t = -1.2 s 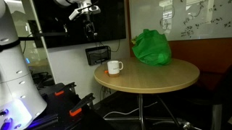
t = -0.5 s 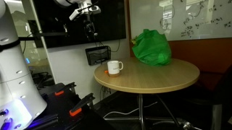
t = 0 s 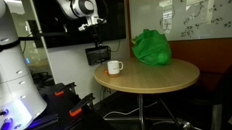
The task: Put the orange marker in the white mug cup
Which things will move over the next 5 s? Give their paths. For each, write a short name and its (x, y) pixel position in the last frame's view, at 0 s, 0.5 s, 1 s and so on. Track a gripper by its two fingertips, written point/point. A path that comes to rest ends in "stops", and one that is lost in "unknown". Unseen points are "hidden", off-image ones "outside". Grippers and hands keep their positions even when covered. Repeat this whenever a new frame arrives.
orange marker: (109, 71) (109, 71) (109, 71) (109, 71) (109, 71) (109, 71) (109, 70) (108, 66) (107, 61) (107, 59) (106, 56)
gripper: (101, 48)/(97, 47) (105, 61)/(102, 59) (109, 67)/(105, 66) (112, 69)/(109, 68) (110, 71)/(108, 69) (112, 70)/(109, 69) (113, 70)/(111, 69) (114, 69)/(113, 68) (110, 61)/(109, 61) (109, 56)/(107, 55) (109, 54)/(107, 54)

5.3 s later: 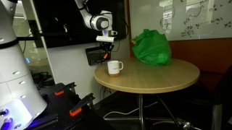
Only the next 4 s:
orange marker: (106, 55) (107, 53) (107, 51) (108, 54) (109, 57) (111, 61) (112, 65) stops
gripper: (108, 54)/(106, 54) (108, 51)/(106, 51) (107, 50)/(105, 49) (109, 50)/(107, 50) (110, 53)/(108, 53) (111, 57)/(109, 57) (114, 60)/(109, 59) (115, 53)/(105, 51) (113, 46)/(102, 44)

